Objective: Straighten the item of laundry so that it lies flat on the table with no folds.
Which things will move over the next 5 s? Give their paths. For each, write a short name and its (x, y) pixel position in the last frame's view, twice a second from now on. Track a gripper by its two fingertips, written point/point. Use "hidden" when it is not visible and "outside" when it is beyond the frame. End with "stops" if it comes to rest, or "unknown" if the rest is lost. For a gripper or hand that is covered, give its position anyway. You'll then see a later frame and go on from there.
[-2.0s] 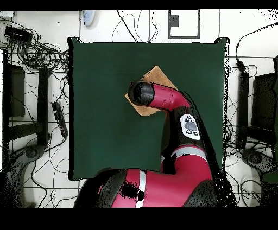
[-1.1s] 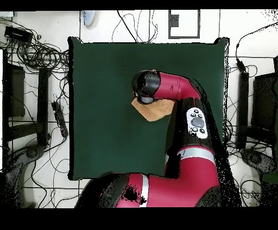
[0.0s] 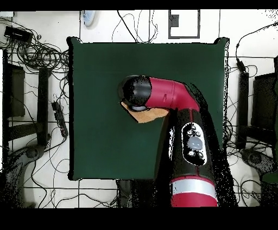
tan towel: (145, 99) (136, 103) (123, 109) (116, 113) (116, 113) (120, 115) (124, 116) (129, 116) (131, 116) (131, 115) (136, 114)
gripper: (141, 95)/(141, 95) (126, 104)/(126, 104) (110, 115)/(110, 115) (98, 120)/(98, 120) (106, 118)/(106, 118) (107, 117)/(107, 117) (130, 112)/(130, 112) (145, 117)/(145, 117) (146, 116)/(146, 116) (146, 115)/(146, 115) (151, 112)/(151, 112)

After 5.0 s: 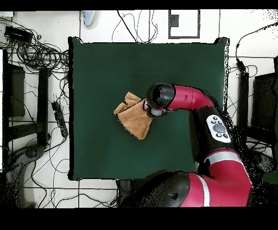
tan towel: (136, 114) (137, 112) (141, 108) (147, 104) (150, 100) (151, 97) (156, 91) (154, 81) (144, 77) (137, 76) (136, 76)
gripper: (152, 111)/(152, 111) (154, 104)/(154, 104) (159, 99)/(159, 99) (169, 98)/(169, 98) (172, 92)/(172, 92) (174, 88)/(174, 88) (174, 85)/(174, 85) (166, 75)/(166, 75) (152, 70)/(152, 70) (143, 69)/(143, 69) (146, 73)/(146, 73)

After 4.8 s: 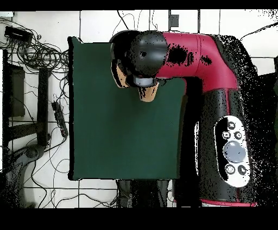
tan towel: (136, 76) (137, 77) (137, 73) (136, 66) stops
gripper: (144, 71)/(144, 71) (148, 74)/(149, 74) (144, 74)/(156, 75) (145, 72)/(156, 73) (145, 70)/(156, 71) (140, 83)/(149, 83) (138, 89)/(146, 89) (134, 92)/(142, 93) (128, 93)/(137, 93) stops

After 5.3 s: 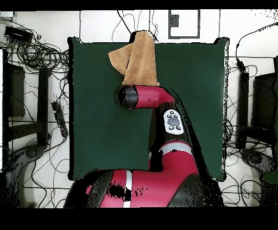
tan towel: (136, 66) (136, 66) (136, 66) (136, 66) (137, 67) (142, 71) (151, 85) (154, 96) (153, 103) (139, 109) (135, 112)
gripper: (128, 92)/(136, 93) (128, 92)/(136, 93) (134, 92)/(134, 92) (134, 92)/(134, 92) (139, 91)/(139, 91) (162, 89)/(162, 89) (170, 103)/(170, 103) (167, 120)/(167, 120) (156, 127)/(156, 127) (125, 130)/(125, 130) (113, 132)/(113, 132)

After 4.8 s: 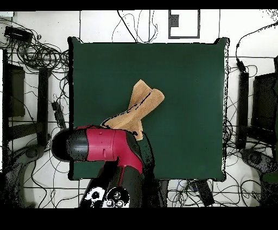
tan towel: (134, 112) (135, 111) (132, 108) (123, 107) (115, 106) (117, 107) (138, 106) (155, 110) (155, 110) (152, 110) (145, 115)
gripper: (114, 132)/(114, 132) (117, 132)/(117, 132) (116, 124)/(116, 124) (101, 112)/(101, 112) (85, 111)/(85, 111) (95, 113)/(95, 113) (167, 113)/(167, 113) (189, 121)/(189, 121) (176, 122)/(176, 122) (163, 127)/(163, 127) (148, 137)/(148, 137)

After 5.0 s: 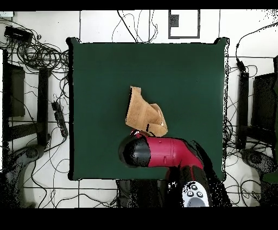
tan towel: (145, 115) (144, 118) (143, 122) (139, 128) (133, 136) (130, 141) (129, 142) (129, 144) stops
gripper: (148, 137)/(148, 137) (151, 147)/(151, 147) (149, 154)/(149, 154) (131, 165)/(131, 165) (113, 170)/(113, 170) (104, 174)/(104, 174) (105, 172)/(105, 172) (103, 169)/(109, 174) (106, 162)/(113, 168) (120, 148)/(126, 154) (129, 127)/(135, 134)

